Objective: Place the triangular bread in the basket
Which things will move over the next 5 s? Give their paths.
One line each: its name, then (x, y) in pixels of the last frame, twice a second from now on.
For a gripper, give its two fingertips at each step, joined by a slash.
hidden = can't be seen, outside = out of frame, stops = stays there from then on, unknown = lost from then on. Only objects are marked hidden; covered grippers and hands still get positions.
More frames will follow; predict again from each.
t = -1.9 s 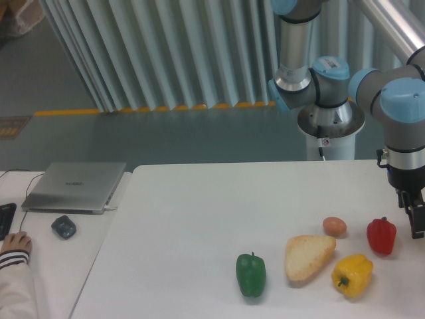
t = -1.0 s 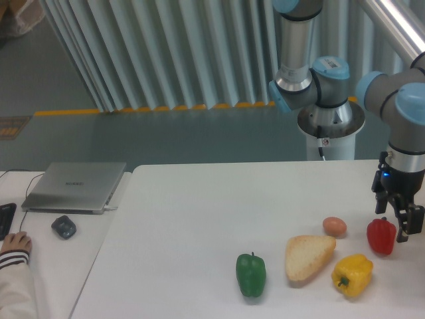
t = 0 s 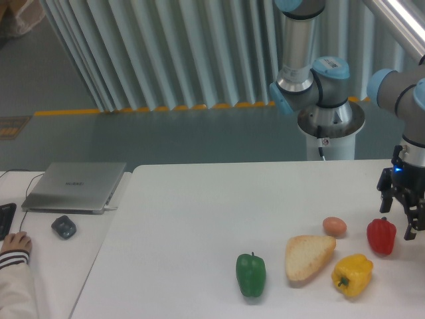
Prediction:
triangular bread slice: (309, 257) (309, 257) (309, 257) (309, 257) (309, 257) (309, 257) (310, 257) (314, 259) (318, 262) (317, 262) (315, 260)
gripper: (410, 238)/(386, 213) (412, 238)/(387, 213) (409, 242)/(379, 218) (360, 256)/(333, 231) (317, 257)/(301, 231) (314, 260)/(300, 233) (316, 265)/(302, 238) (320, 266)/(306, 241) (320, 252)/(315, 243) (313, 241)/(313, 240) (317, 256)/(303, 229)

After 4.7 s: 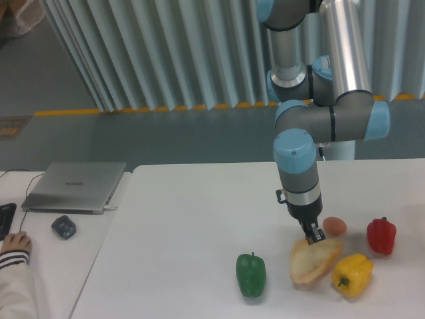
triangular bread slice: (315, 260) (315, 260) (315, 260) (317, 262) (316, 256) (326, 244) (360, 237) (411, 233) hidden hidden hidden
gripper: (315, 246)/(310, 236) (317, 259)/(302, 233) (317, 266)/(301, 240) (311, 257)/(309, 253) (310, 250)/(310, 250) (309, 237)/(309, 237) (351, 229)/(351, 229) (413, 223)/(413, 223) outside outside outside

